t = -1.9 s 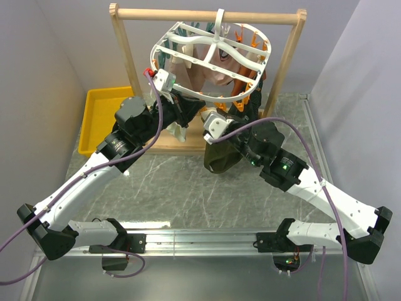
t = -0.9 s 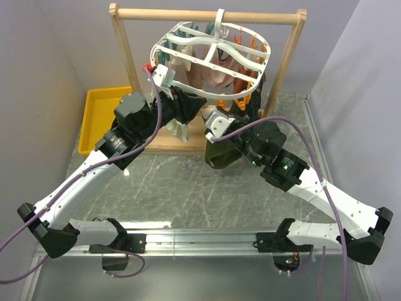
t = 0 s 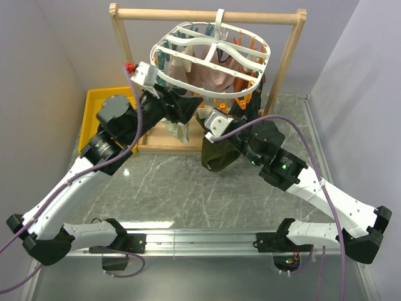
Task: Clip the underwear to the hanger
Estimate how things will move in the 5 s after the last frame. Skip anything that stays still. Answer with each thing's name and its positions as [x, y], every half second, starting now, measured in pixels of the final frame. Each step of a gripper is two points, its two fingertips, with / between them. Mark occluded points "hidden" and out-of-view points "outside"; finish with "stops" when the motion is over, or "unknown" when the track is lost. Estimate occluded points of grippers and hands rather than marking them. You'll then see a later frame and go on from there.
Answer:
olive green underwear with cream waistband: [219, 142] [211, 147] [206, 145] [209, 146] [204, 145] [206, 141] [198, 139] [190, 141] [192, 145] stops
robot's left gripper: [186, 90]/[201, 97] [170, 104]/[185, 115] [181, 139]/[192, 157] [193, 140]/[208, 157] [190, 146]/[204, 161] [189, 145]/[204, 159] [196, 147]/[200, 150] [192, 151]/[193, 152] [198, 158]/[198, 160] stops
robot's right gripper: [214, 109]/[214, 109] [203, 128]/[210, 117] [211, 144]/[219, 132] [226, 147]/[230, 143] [210, 146]/[211, 144] [209, 143]/[209, 143] [207, 153]/[210, 150] [215, 153]/[220, 148] [206, 151]/[209, 147] [201, 154]/[204, 150] [202, 153]/[202, 153]

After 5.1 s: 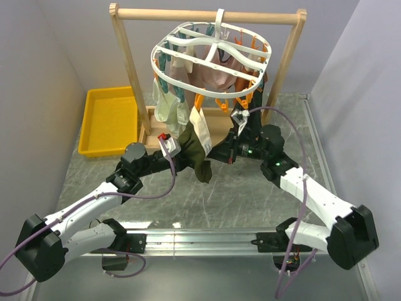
olive green underwear with cream waistband: [195, 146] [202, 147] [209, 149] [212, 146] [216, 142] [218, 133] [221, 132] [212, 136] [204, 140] [196, 144] [186, 140]
robot's left gripper: [198, 156]/[199, 157] [190, 154]/[196, 162] [191, 173]/[192, 178] [217, 153]/[218, 155] [222, 142]/[224, 145] [218, 141]/[221, 146] [207, 138]/[213, 147] [193, 115]/[202, 121] [180, 103]/[189, 107] [175, 100]/[184, 104] [175, 100]/[184, 104]
robot's right gripper: [205, 153]/[205, 153] [223, 156]/[223, 156] [230, 158]/[230, 158] [225, 164]/[225, 164] [214, 171]/[214, 171] [221, 157]/[221, 157] [220, 155]/[222, 154] [219, 157]/[224, 153] [220, 155]/[227, 147] [240, 117]/[251, 112] [231, 108]/[241, 103]

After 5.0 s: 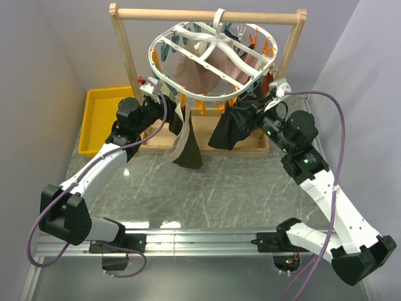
olive green underwear with cream waistband: [185, 139] [191, 139] [196, 136] [200, 131] [194, 133] [190, 135] stops
robot's left gripper: [175, 100]/[185, 104] [171, 100]/[180, 105] [178, 119]/[185, 129] [202, 121]/[209, 131] [175, 126]/[184, 135] [158, 142]/[168, 150] [191, 127]/[198, 138] [208, 114]/[216, 125] [214, 108]/[221, 117] [218, 113]/[225, 122] [216, 115]/[227, 126]
robot's right gripper: [230, 106]/[240, 102] [227, 101]/[235, 96] [226, 101]/[234, 97] stops

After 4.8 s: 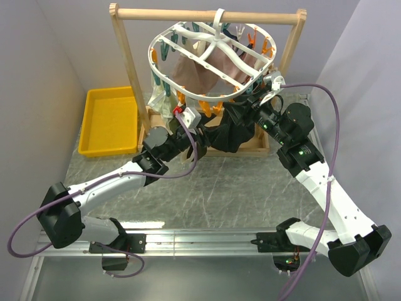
robot's left gripper: [217, 115]/[225, 124] [216, 122]/[226, 133] [212, 119]/[223, 131] [213, 110]/[224, 120] [215, 104]/[221, 110] [217, 106]/[220, 109] [218, 106]/[221, 109] [218, 107]/[221, 109] [217, 106]/[221, 110] [216, 105]/[223, 113] [219, 107]/[221, 110]
robot's right gripper: [223, 102]/[232, 97] [223, 102]/[232, 97] [223, 103]/[232, 97] [223, 103]/[232, 97] [224, 103]/[232, 97] [224, 117]/[234, 106] [217, 114]/[227, 102] [213, 110]/[223, 99] [215, 105]/[220, 100] stops

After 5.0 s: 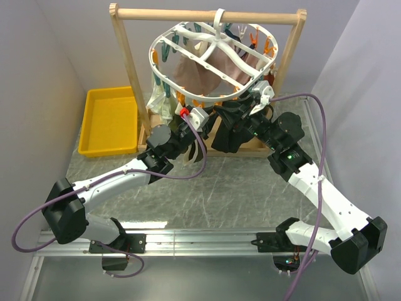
robot's left gripper: [219, 107]/[221, 110] [219, 107]/[222, 109] [215, 108]/[223, 118] [205, 136]/[208, 160] [196, 157]/[184, 177] [193, 147]/[180, 160] [190, 137]/[178, 148] [195, 137]/[183, 148] [197, 141]/[185, 151] [196, 145]/[189, 151] [200, 136]/[200, 136]

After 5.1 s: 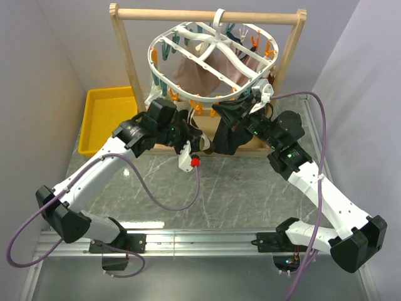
olive green underwear with cream waistband: [190, 130] [189, 133] [192, 139] [195, 135] [197, 131] [196, 130] [197, 131] [199, 133] [204, 134] [202, 131] [202, 130]
robot's left gripper: [201, 134]/[201, 134] [207, 135]/[207, 135] [197, 137]/[197, 137] [197, 129]/[197, 129] [200, 125]/[200, 125] [201, 122]/[201, 122] [200, 122]/[200, 122] [195, 124]/[195, 124] [205, 123]/[205, 123] stops

